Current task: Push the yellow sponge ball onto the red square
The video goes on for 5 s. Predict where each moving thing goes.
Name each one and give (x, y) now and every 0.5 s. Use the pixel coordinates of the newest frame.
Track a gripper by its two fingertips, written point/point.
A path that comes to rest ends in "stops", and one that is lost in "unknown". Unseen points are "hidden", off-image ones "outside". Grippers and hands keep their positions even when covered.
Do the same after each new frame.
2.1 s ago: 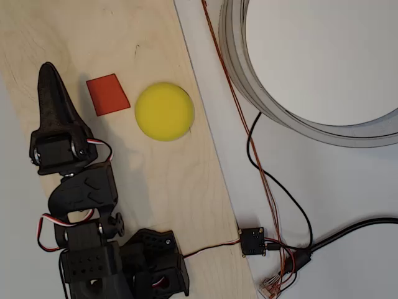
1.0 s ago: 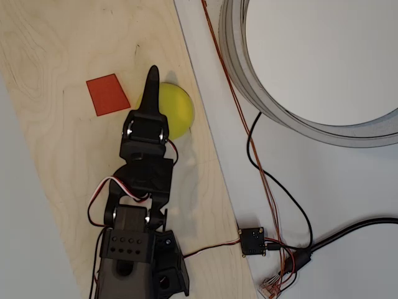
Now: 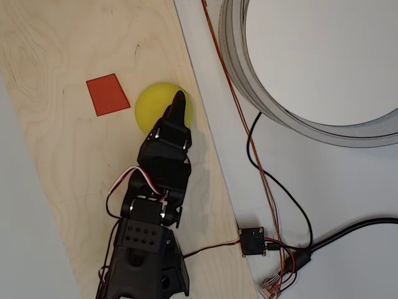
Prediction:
yellow sponge ball: (164, 111) (162, 109) (156, 112) (155, 114) (159, 114) (163, 115) (164, 115) (162, 114) (146, 107) (166, 112) (166, 112)
gripper: (175, 103)/(181, 94) (161, 96)/(169, 86) (135, 90)/(144, 80) (122, 82)/(130, 72) (143, 71)/(150, 60) (167, 92)/(173, 81) (175, 104)/(183, 94) (166, 101)/(175, 91) (125, 92)/(135, 83) (112, 83)/(122, 73) (154, 88)/(162, 77)

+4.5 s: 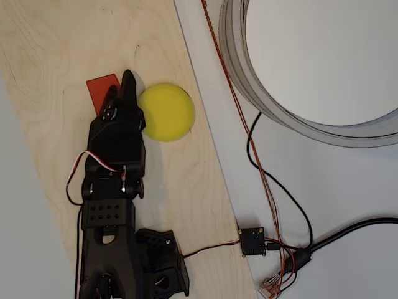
yellow sponge ball: (166, 112) (166, 112) (165, 112) (164, 111) (163, 109) (152, 102) (151, 101) (160, 104) stops
gripper: (112, 83)/(122, 73) (154, 88)/(162, 77) (167, 109)/(175, 100) (166, 117)/(176, 108) (154, 113)/(166, 104) (133, 89)/(146, 81) (107, 90)/(119, 80) (131, 80)/(141, 70) (168, 99)/(178, 88) (183, 111)/(192, 101) (184, 106)/(194, 98)

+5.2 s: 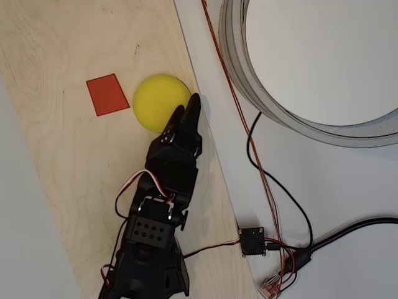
yellow sponge ball: (162, 104) (147, 96) (135, 90) (131, 89) (112, 90) (101, 90) stops
gripper: (183, 104)/(193, 96) (167, 94)/(179, 87) (140, 87)/(152, 80) (134, 87)/(147, 80) (111, 87)/(123, 78) (106, 87)/(118, 78) (111, 85)/(123, 76) (115, 85)/(126, 76) (115, 89)/(125, 80) (111, 85)/(118, 77) (29, 84)/(21, 81)

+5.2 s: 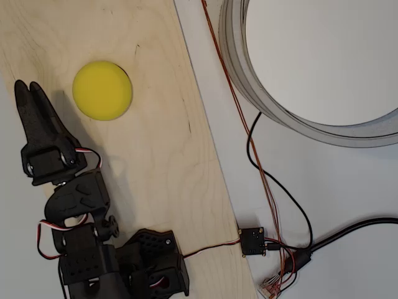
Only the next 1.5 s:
gripper: (26, 81)/(16, 80) (31, 68)/(24, 68) (37, 69)/(16, 69) (45, 66)/(45, 66)

